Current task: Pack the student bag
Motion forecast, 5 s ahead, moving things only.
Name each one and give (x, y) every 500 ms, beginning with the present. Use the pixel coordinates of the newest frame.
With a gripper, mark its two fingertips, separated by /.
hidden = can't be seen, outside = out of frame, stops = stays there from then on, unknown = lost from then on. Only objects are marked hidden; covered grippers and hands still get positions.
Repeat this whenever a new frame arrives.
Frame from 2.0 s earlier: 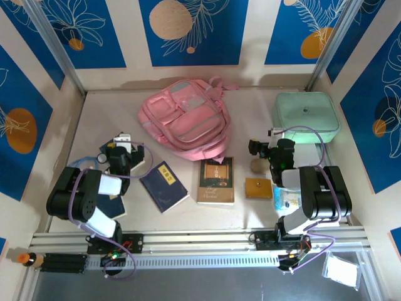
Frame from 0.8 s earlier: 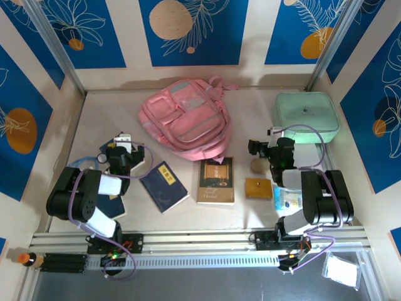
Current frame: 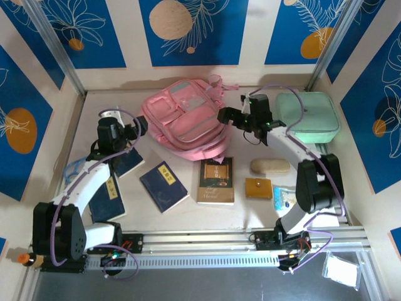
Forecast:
pink backpack: (186, 119) (186, 119) (179, 121) (174, 122) (173, 122) (173, 123) (177, 126) (201, 122) (197, 120) (195, 119) (191, 115)
robot's left gripper: (121, 125)/(141, 119) (159, 148)/(173, 138) (150, 141)/(166, 130) (144, 141)/(161, 131) (153, 149)/(169, 139) (161, 162)/(177, 152) (166, 165)/(182, 155) (163, 146)/(178, 136) (148, 142)/(165, 134) (178, 161)/(193, 155) (173, 148)/(187, 142)
robot's right gripper: (221, 115)/(238, 119) (218, 119)/(233, 125) (198, 137)/(211, 141) (219, 120)/(230, 128) (209, 111)/(217, 117) (207, 107)/(212, 111) (216, 115)/(217, 116) (230, 127)/(231, 128) (227, 127)/(237, 137) (227, 132)/(231, 137) (219, 132)/(220, 133)

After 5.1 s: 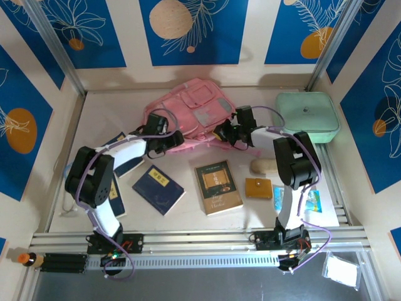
pink backpack: (190, 115) (179, 115) (175, 114) stops
robot's left gripper: (167, 146)/(180, 140) (156, 144)/(173, 140) (177, 150)/(190, 150) (184, 145)/(191, 145) (185, 142)/(190, 142) (186, 141)/(189, 141) (181, 144)/(182, 144) (164, 146)/(164, 146) stops
robot's right gripper: (214, 133)/(214, 133) (197, 132)/(197, 133) stops

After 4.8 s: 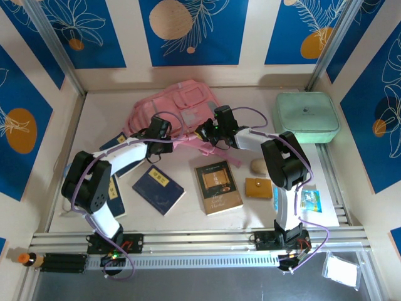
pink backpack: (174, 114) (175, 114) (181, 116) (188, 117) (192, 119) (196, 121) stops
robot's left gripper: (163, 145)/(166, 145) (162, 144)/(164, 144) (157, 145)/(157, 145) (159, 149)/(159, 149) (177, 149)/(177, 149) (194, 151)/(194, 151) (194, 153)/(195, 153) (192, 156)/(193, 156) (174, 156)/(174, 156) (167, 156)/(167, 156) (189, 156)/(190, 156)
robot's right gripper: (197, 132)/(197, 133) (197, 132)/(197, 133) (202, 132)/(203, 132) (215, 128)/(216, 129) (225, 116)/(233, 123) (210, 141)/(220, 153) (205, 136)/(214, 149) (206, 147)/(208, 149) (210, 149)/(211, 149) (213, 144)/(214, 144) (227, 134)/(230, 137)

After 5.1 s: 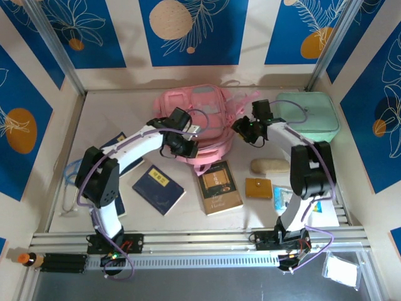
robot's left gripper: (195, 156)/(196, 156) (207, 156)/(208, 156) (207, 157)/(208, 157) (199, 159)/(199, 159) (178, 155)/(179, 155) (166, 143)/(166, 143) (164, 134)/(164, 134) (141, 142)/(156, 138) (125, 163)/(146, 154) (110, 171)/(129, 157) (106, 173)/(125, 158)
robot's right gripper: (234, 130)/(239, 135) (232, 141)/(241, 153) (221, 147)/(227, 155) (225, 152)/(227, 154) (229, 151)/(230, 153) (230, 150)/(231, 151) (225, 145)/(227, 147) (225, 135)/(237, 142) (175, 144)/(188, 143) (160, 172)/(170, 166) (160, 183)/(169, 173)

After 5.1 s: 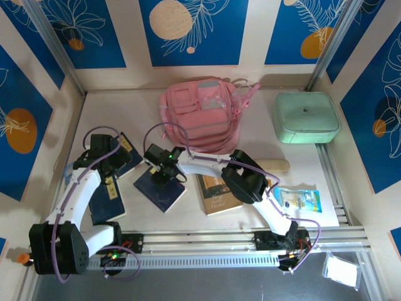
navy book with yellow label: (160, 187) (163, 183) (166, 178) (169, 175) (170, 174) (171, 171) (168, 160) (164, 150) (171, 126) (181, 105) (184, 102)
robot's left gripper: (106, 173)/(125, 158) (125, 174)/(141, 162) (147, 181)/(158, 172) (151, 180)/(159, 174) (153, 180)/(159, 174) (161, 172)/(166, 168) (164, 172)/(166, 170) (156, 155)/(157, 154) (169, 121)/(170, 120) (177, 107)/(177, 105) (177, 106)/(177, 105)
robot's right gripper: (161, 181)/(170, 171) (173, 161)/(183, 157) (176, 166)/(184, 165) (176, 169)/(182, 168) (177, 169)/(182, 168) (180, 168)/(185, 167) (180, 167)/(185, 167) (177, 145)/(188, 146) (195, 132)/(203, 141) (194, 115)/(197, 128) (194, 107)/(195, 114)

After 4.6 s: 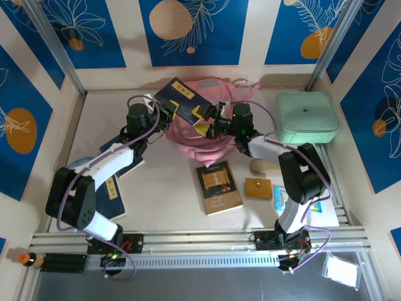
pink backpack: (201, 119) (201, 119) (201, 119) (201, 119) (195, 120) (184, 122) (184, 122) (184, 122) (184, 122) stops
navy book with yellow label: (184, 101) (184, 102) (207, 106) (238, 119) (243, 126) (234, 125) (237, 125) (240, 125) (241, 126) (240, 127) (238, 128)
robot's left gripper: (177, 106)/(177, 105) (177, 107)/(177, 105) (173, 125)/(181, 117) (188, 127)/(199, 123) (184, 136)/(196, 133) (178, 142)/(192, 142) (189, 135)/(201, 142) (187, 135)/(196, 143) (192, 139)/(195, 142) (192, 129)/(193, 129) (189, 113)/(189, 114)
robot's right gripper: (193, 112)/(196, 125) (195, 107)/(196, 112) (213, 113)/(213, 114) (248, 123)/(249, 124) (251, 134)/(252, 135) (242, 129)/(243, 130) (249, 128)/(250, 129) (250, 130)/(251, 131) (251, 130)/(252, 131) (260, 132)/(261, 133) (248, 136)/(249, 137)

